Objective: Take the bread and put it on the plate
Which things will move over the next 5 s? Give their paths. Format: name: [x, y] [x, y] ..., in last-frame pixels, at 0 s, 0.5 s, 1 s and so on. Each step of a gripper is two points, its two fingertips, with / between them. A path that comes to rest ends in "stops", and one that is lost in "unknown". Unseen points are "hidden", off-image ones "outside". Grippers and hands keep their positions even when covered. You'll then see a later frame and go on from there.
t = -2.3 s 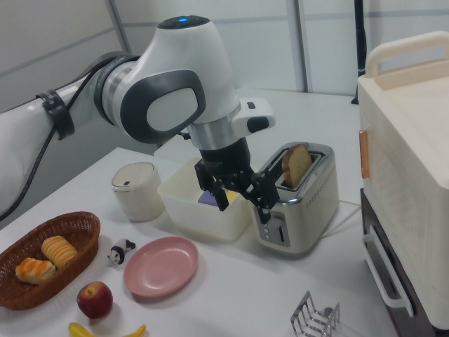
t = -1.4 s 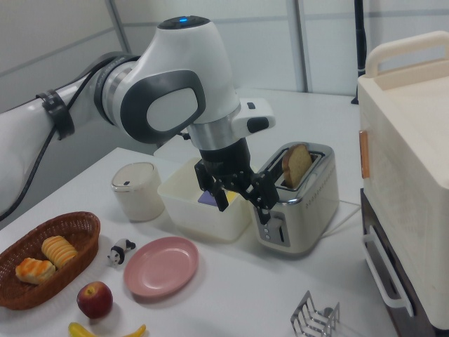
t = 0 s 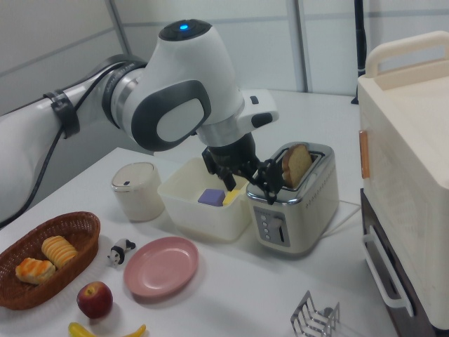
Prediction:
slice of toast bread: [297, 173] [297, 173] [297, 173] [297, 173] [297, 173] [297, 173] [297, 173] [298, 172] [299, 167] [300, 162] [299, 137]
gripper: [272, 202]/[234, 190] [278, 185]/[243, 173] [293, 172]/[261, 158] [291, 164]/[263, 148] [296, 165]/[269, 150] [301, 166]/[272, 156] [297, 166]/[280, 161] [294, 165]/[286, 163] [293, 164]/[288, 162] [293, 154]/[288, 152] [290, 132]/[285, 129]

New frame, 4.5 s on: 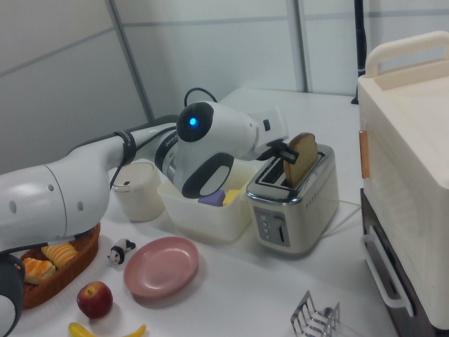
slice of toast bread: [300, 162] [299, 136] [286, 117] [253, 130] [205, 182] [182, 215] [173, 238] [171, 247] [169, 251] [166, 254] [164, 258]
gripper: [293, 153]/[288, 151] [290, 130]/[285, 128] [286, 87]/[280, 85] [244, 116]/[238, 113] [201, 165]/[197, 163] [182, 197]/[179, 196] [174, 218]/[171, 217] [173, 225]/[170, 225] [171, 230]/[164, 228] [170, 231]/[153, 227] [169, 231]/[149, 227]

